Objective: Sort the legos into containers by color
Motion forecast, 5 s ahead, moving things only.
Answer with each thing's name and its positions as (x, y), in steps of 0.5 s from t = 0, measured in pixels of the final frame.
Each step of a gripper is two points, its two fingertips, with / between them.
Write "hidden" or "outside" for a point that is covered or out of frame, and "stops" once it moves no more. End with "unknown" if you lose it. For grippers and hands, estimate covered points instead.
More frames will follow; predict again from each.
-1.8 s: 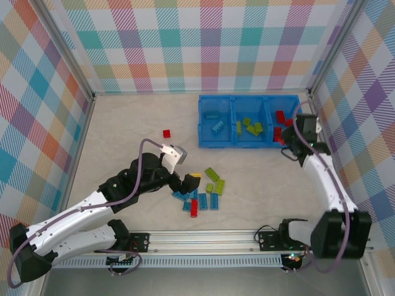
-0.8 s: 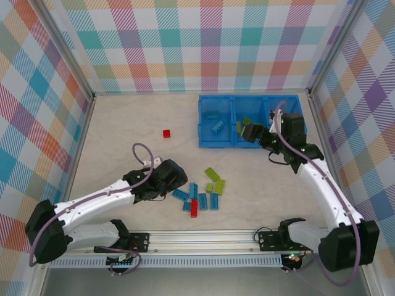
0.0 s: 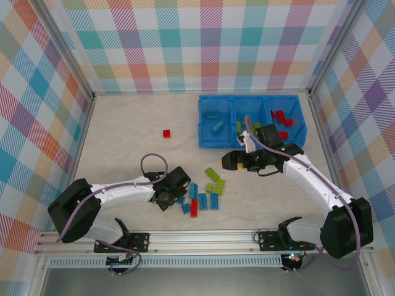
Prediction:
long blue brick: (177, 198) (174, 200) (191, 154) (201, 141) (210, 127) (215, 119) (215, 119) (215, 119) hidden hidden (217, 118)
long blue brick: (193, 191) (193, 191) (193, 191) (193, 191) (193, 191) (193, 191) (193, 192) (192, 192) hidden hidden (207, 122)
long blue brick: (218, 127) (218, 127) (218, 127) (218, 127) (218, 127) (218, 127) (218, 127) (218, 127) hidden hidden (225, 130)
robot's left gripper: (168, 202)/(180, 192) (168, 196)/(172, 192) (185, 141)/(191, 139) (209, 112)/(216, 111) (201, 109)/(213, 108) (158, 134)/(175, 145) (150, 178)/(162, 199) (149, 176)/(161, 199) (152, 179)/(163, 204) (146, 171)/(162, 192) (140, 165)/(161, 181)
robot's right gripper: (221, 165)/(236, 166) (217, 172)/(232, 172) (218, 161)/(232, 160) (223, 154)/(239, 154) (225, 154)/(242, 154) (192, 174)/(210, 172) (191, 186)/(205, 183) (188, 192)/(199, 189) (192, 175)/(198, 174) (214, 111)/(222, 112) (212, 109)/(226, 110)

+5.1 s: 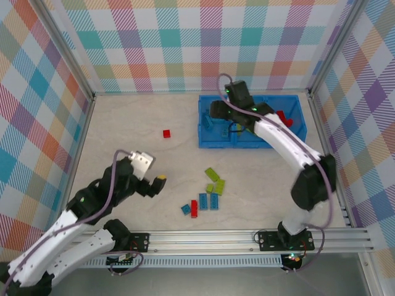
small red brick: (167, 134) hidden (167, 134) hidden hidden (245, 116) (273, 113) (274, 115) stops
robot's left gripper: (141, 162)/(162, 175) (153, 139)/(175, 136) (159, 131)/(174, 127) (164, 137)/(170, 135) (170, 129)/(176, 128) (240, 118)/(246, 120) (271, 116)/(276, 118) (269, 115)/(280, 119) (259, 118)/(270, 123) (193, 122)/(209, 133) (156, 161)/(172, 182)
robot's right gripper: (214, 109)/(231, 110) (225, 134)/(246, 134) (223, 138)/(243, 137) (221, 139)/(242, 139) (223, 137)/(243, 139) (247, 137)/(267, 144) (254, 143)/(274, 151) (257, 145)/(276, 152) (257, 147)/(276, 155) (224, 153)/(245, 154) (203, 168)/(219, 162)

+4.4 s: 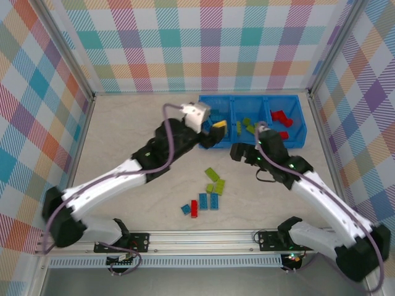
long green brick: (212, 175) (212, 175) (212, 174) hidden hidden (252, 123) (252, 123) (252, 123) (252, 123) hidden hidden
robot's left gripper: (209, 113)/(224, 122) (159, 156)/(174, 175) (160, 167)/(173, 190) (160, 168)/(174, 192) (161, 170)/(174, 193) (161, 170)/(174, 193) (162, 173)/(174, 197) (164, 172)/(175, 197) (164, 173)/(175, 198) (166, 175)/(176, 199) (161, 171)/(173, 195)
robot's right gripper: (234, 149)/(255, 153) (204, 164)/(221, 159) (207, 177)/(216, 172) (207, 166)/(212, 163) (249, 119)/(254, 120) (250, 113)/(258, 115) (231, 155)/(241, 158) (216, 186)/(230, 188) (219, 187)/(227, 188) (247, 139)/(253, 142) (244, 114)/(255, 117)

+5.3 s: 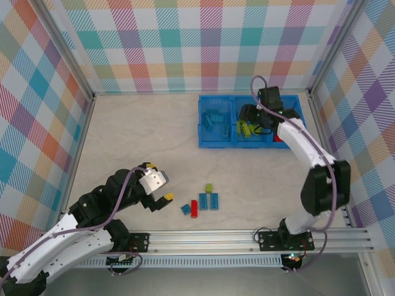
small blue brick: (186, 210) (186, 210) (186, 210) (186, 209) (186, 209) (186, 208) (186, 201) (186, 201) hidden hidden (218, 124)
robot's left gripper: (158, 169)/(171, 192) (160, 171)/(174, 193) (174, 178)/(189, 182) (173, 208)/(185, 203) (178, 211)/(184, 208) (180, 209)/(181, 209) (171, 208)/(179, 205) (178, 198)/(191, 193) (181, 201)/(186, 200) (186, 174)/(191, 173) (211, 115)/(218, 115)
robot's right gripper: (243, 114)/(255, 118) (222, 166)/(235, 168) (227, 166)/(245, 170) (226, 166)/(246, 171) (226, 167)/(247, 172) (227, 168)/(247, 173) (227, 167)/(247, 173) (227, 168)/(247, 173) (220, 174)/(239, 178) (216, 177)/(236, 177) (226, 167)/(246, 168)

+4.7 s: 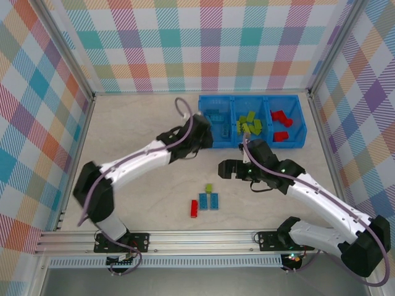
small green brick: (209, 187) (209, 187) (209, 187) (209, 188) hidden hidden hidden hidden (255, 117) stops
robot's left gripper: (203, 137)/(207, 136) (211, 112)/(221, 111) (188, 128)/(198, 132) (161, 168)/(174, 191) (163, 168)/(174, 192) (165, 169)/(176, 194) (157, 165)/(172, 187) (146, 160)/(168, 162) (179, 199)/(197, 197) (188, 211)/(199, 210) (188, 210)/(193, 210)
robot's right gripper: (221, 169)/(241, 170) (227, 166)/(248, 168) (217, 175)/(238, 177) (202, 185)/(215, 185) (207, 184)/(212, 184) (254, 129)/(259, 131) (248, 115)/(258, 119) (233, 132)/(248, 136) (222, 152)/(239, 157) (222, 154)/(240, 159) (223, 157)/(241, 163)

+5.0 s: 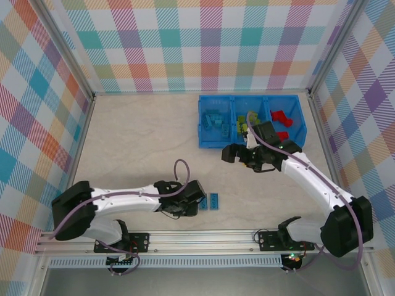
robot's left gripper: (188, 210)/(193, 210) (228, 146)/(233, 147) (278, 121)/(282, 122) (272, 117)/(278, 119) (261, 122)/(272, 125) (193, 118)/(208, 125) (159, 167)/(175, 189) (161, 172)/(174, 196) (165, 178)/(176, 203) (154, 169)/(170, 189) (141, 164)/(162, 181)
robot's right gripper: (223, 158)/(241, 163) (244, 159)/(265, 164) (270, 158)/(291, 169) (269, 161)/(288, 173) (268, 161)/(288, 173) (241, 163)/(261, 170) (212, 195)/(230, 196) (211, 202)/(221, 202) (219, 180)/(225, 180) (212, 122)/(218, 123) (208, 124)/(219, 124)

